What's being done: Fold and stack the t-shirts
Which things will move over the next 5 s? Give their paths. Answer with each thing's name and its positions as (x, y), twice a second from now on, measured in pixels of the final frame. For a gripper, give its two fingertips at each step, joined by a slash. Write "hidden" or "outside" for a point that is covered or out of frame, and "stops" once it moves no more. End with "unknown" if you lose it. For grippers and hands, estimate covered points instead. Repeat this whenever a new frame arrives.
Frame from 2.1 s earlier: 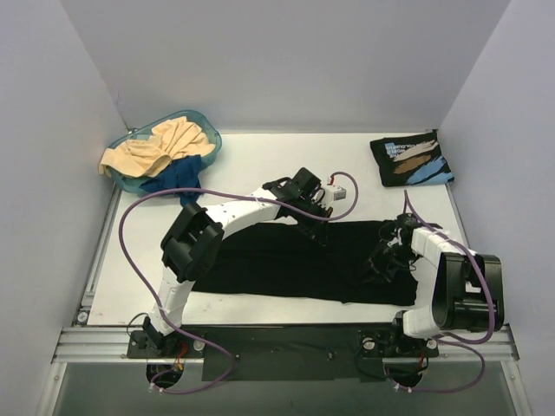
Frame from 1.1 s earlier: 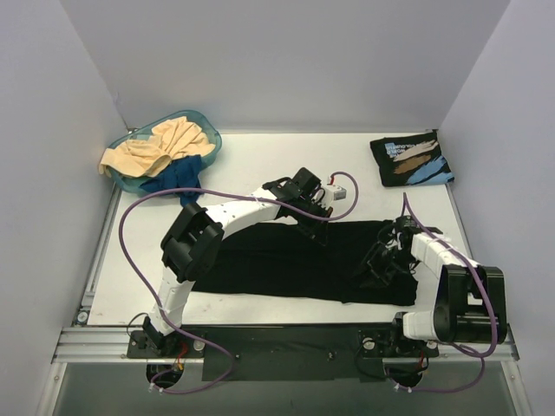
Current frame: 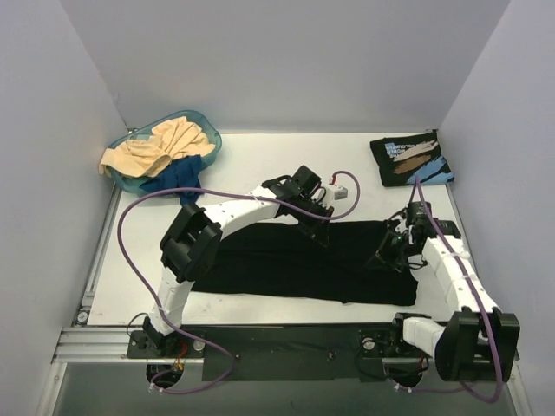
plain black t-shirt: (307, 261) (306, 261) (305, 262) (304, 262) (304, 262) (304, 262) (301, 260) (295, 252) (282, 244) stops
robot's left gripper: (328, 244)/(328, 244) (332, 242)/(332, 242) (331, 242)/(331, 242) (332, 233)/(332, 233) (329, 227)/(329, 227) (325, 215)/(336, 223) (265, 211)/(266, 212) (198, 249)/(199, 250) (203, 259)/(204, 265) (180, 247)/(190, 258) (187, 281)/(188, 282)
robot's right gripper: (365, 265)/(367, 267) (363, 280)/(365, 282) (366, 268)/(368, 270) (379, 240)/(382, 241) (379, 236)/(382, 237) (386, 231)/(397, 236) (378, 257)/(380, 258) (372, 234)/(374, 235) (355, 192)/(360, 195) (394, 220)/(408, 230) (384, 215)/(386, 216)

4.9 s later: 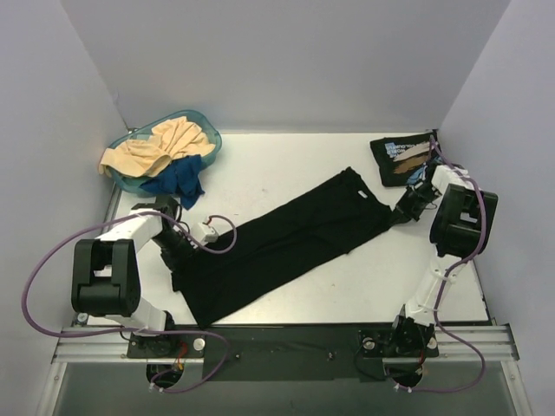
plain black t-shirt: (279, 246) (287, 238) (288, 232) (288, 231) (288, 231) (292, 233) (303, 236) (304, 237) (304, 235) (308, 216) (310, 203)
robot's left gripper: (184, 274)/(185, 275) (215, 284)/(216, 297) (213, 284)/(217, 297) (221, 267)/(226, 281) (225, 251)/(233, 265) (233, 257)/(237, 271) (252, 316)/(235, 335) (259, 321)/(245, 332) (263, 312)/(263, 312) (280, 251)/(280, 251) (286, 198)/(286, 198)
robot's right gripper: (386, 223)/(388, 224) (361, 170)/(362, 172) (347, 140)/(357, 155) (332, 179)/(360, 193) (300, 303)/(321, 309) (293, 312)/(295, 312) (321, 314)/(337, 321) (327, 323)/(338, 328) (321, 315)/(323, 316) (336, 260)/(338, 261) (347, 217)/(348, 218)

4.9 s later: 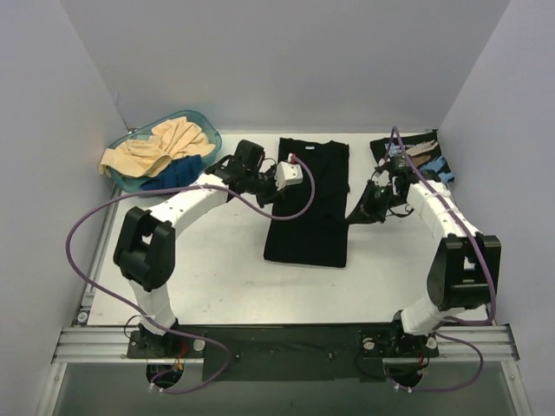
plain black t-shirt: (310, 204) (310, 199) (310, 198) (311, 198) (311, 196) (311, 196) (311, 196) (312, 198) (304, 234) (293, 261) (292, 260)
robot's left gripper: (284, 200)/(284, 200) (281, 188)/(281, 188) (275, 175)/(282, 188) (287, 193)/(288, 195) (279, 191)/(280, 191) (275, 177)/(280, 184) (282, 241)/(275, 261) (279, 247)/(279, 247) (265, 266)/(265, 266) (249, 265)/(249, 265) (256, 222)/(256, 222)
robot's right gripper: (346, 221)/(348, 222) (349, 207)/(351, 209) (355, 192)/(363, 199) (343, 209)/(347, 210) (341, 209)/(343, 210) (349, 205)/(361, 212) (339, 246)/(353, 256) (342, 253)/(344, 254) (340, 278)/(342, 279) (336, 275)/(339, 276) (330, 232)/(331, 233)

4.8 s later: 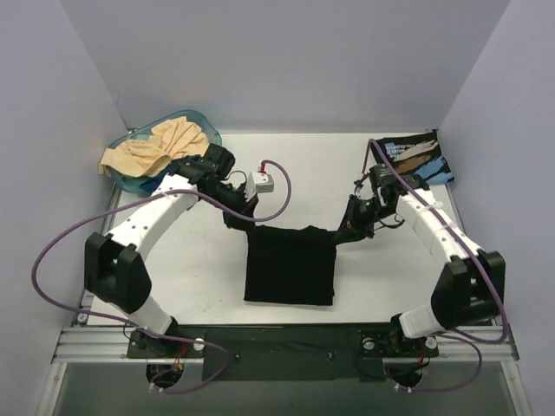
plain black t-shirt: (290, 265) (293, 252) (295, 251) (294, 252) (297, 249) (306, 240) (305, 236) (306, 224) (338, 186) (371, 165) (393, 157)
robot's left gripper: (256, 231)/(256, 231) (260, 214)/(260, 214) (263, 208)/(268, 212) (257, 207)/(267, 214) (267, 213)/(270, 215) (269, 213)/(269, 213) (269, 213)/(269, 213) (245, 184)/(258, 189) (228, 172)/(242, 178) (227, 176)/(241, 183) (227, 177)/(241, 184)
robot's right gripper: (333, 241)/(335, 242) (331, 222)/(333, 223) (338, 221)/(350, 228) (332, 237)/(349, 245) (333, 249)/(335, 250) (337, 226)/(354, 235) (324, 242)/(328, 244) (326, 215)/(329, 216) (359, 171)/(363, 170) (389, 147)/(392, 145) (410, 129)/(414, 127)

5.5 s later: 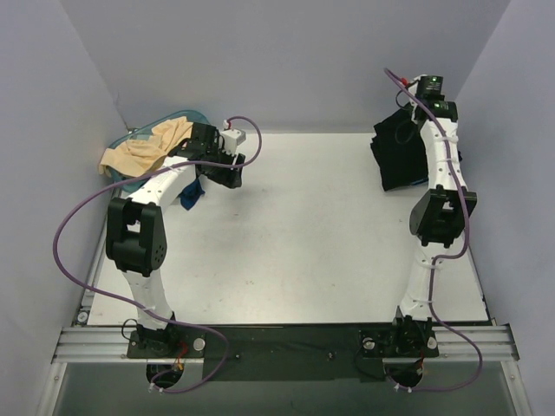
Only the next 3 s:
robot's left gripper: (227, 178)/(241, 184) (225, 183)/(239, 190) (225, 186)/(239, 195) (217, 186)/(232, 196) (197, 222)/(216, 233) (179, 237)/(200, 240) (170, 239)/(192, 238)
robot's right gripper: (431, 131)/(435, 130) (438, 141)/(441, 139) (447, 141)/(479, 134) (402, 128)/(438, 121) (359, 224)/(392, 223) (368, 241)/(400, 245) (370, 240)/(403, 245)

